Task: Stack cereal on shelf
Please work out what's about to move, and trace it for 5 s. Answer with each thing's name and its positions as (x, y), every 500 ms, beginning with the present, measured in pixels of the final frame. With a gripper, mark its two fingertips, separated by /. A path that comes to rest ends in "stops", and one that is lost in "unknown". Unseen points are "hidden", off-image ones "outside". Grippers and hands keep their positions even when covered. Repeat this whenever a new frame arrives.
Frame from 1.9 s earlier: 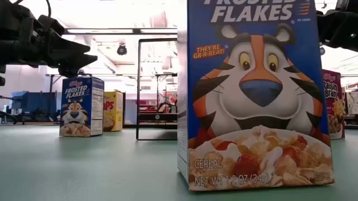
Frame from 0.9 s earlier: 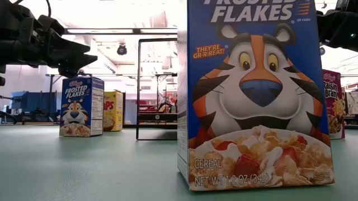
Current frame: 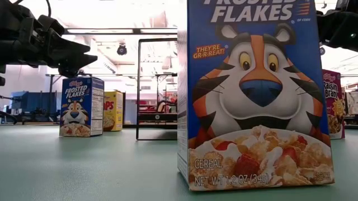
robot's right gripper: (284, 35)/(275, 31) (284, 35)/(275, 31) (284, 35)/(275, 31) (284, 35)/(275, 31) (284, 35)/(275, 31) (286, 30)/(274, 35) (277, 42)/(271, 45) (276, 36)/(271, 39) (267, 48)/(260, 49) (267, 66)/(267, 69) (264, 86)/(280, 90)

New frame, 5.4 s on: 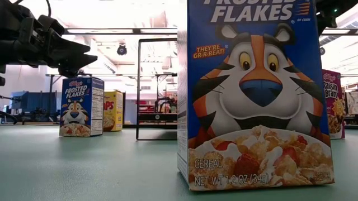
robot's right gripper: (266, 86)/(286, 89) (261, 91)/(283, 96) (254, 97)/(275, 102) (258, 92)/(279, 98) (257, 101)/(278, 105) (253, 111)/(275, 113) (255, 113)/(275, 114) (253, 108)/(268, 110) (237, 89)/(247, 91) (224, 79)/(227, 80) (216, 79)/(218, 79)

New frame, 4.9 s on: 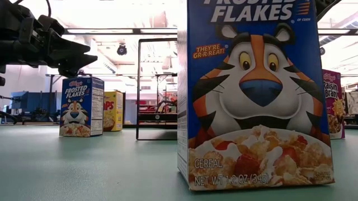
robot's right gripper: (218, 79)/(220, 79) (211, 82)/(212, 81) (203, 90)/(203, 89) (195, 90)/(194, 89) (190, 92)/(190, 91) (191, 94)/(192, 93) (191, 94)/(192, 93) (192, 90)/(192, 89) (192, 82)/(193, 82) (209, 72)/(208, 75) (235, 70)/(241, 74)

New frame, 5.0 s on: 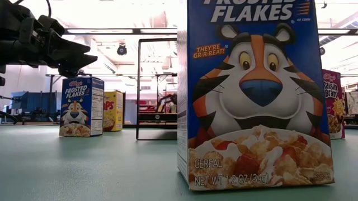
purple Raisin Bran cereal box: (328, 104) (328, 104) (328, 104) (328, 104) (329, 104) (329, 104) (327, 104) (324, 104) (318, 104) hidden hidden
robot's right gripper: (235, 70)/(241, 74) (265, 76)/(280, 83) (289, 69)/(312, 81) (299, 69)/(327, 79) (304, 77)/(331, 85) (305, 73)/(331, 81) (304, 84)/(331, 88) (299, 94)/(326, 98) (296, 94)/(318, 98) (294, 85)/(307, 95) (278, 74)/(281, 82)

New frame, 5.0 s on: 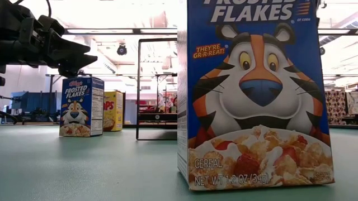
robot's right gripper: (278, 74)/(281, 82) (255, 67)/(256, 71) (234, 69)/(235, 71) (223, 85)/(221, 83) (213, 90)/(212, 88) (214, 91)/(212, 90) (218, 88)/(214, 87) (217, 90)/(214, 88) (219, 91)/(216, 89) (216, 90)/(213, 88) (211, 89)/(209, 87)

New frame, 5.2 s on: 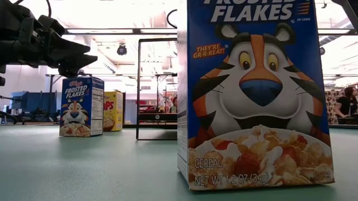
robot's right gripper: (209, 88)/(207, 86) (211, 89)/(209, 87) (209, 88)/(207, 87) (208, 87)/(206, 86) (211, 88)/(209, 87) (225, 86)/(228, 88) (250, 87)/(260, 91) (269, 84)/(283, 90) (280, 89)/(298, 94) (279, 85)/(296, 90) (286, 85)/(302, 92)

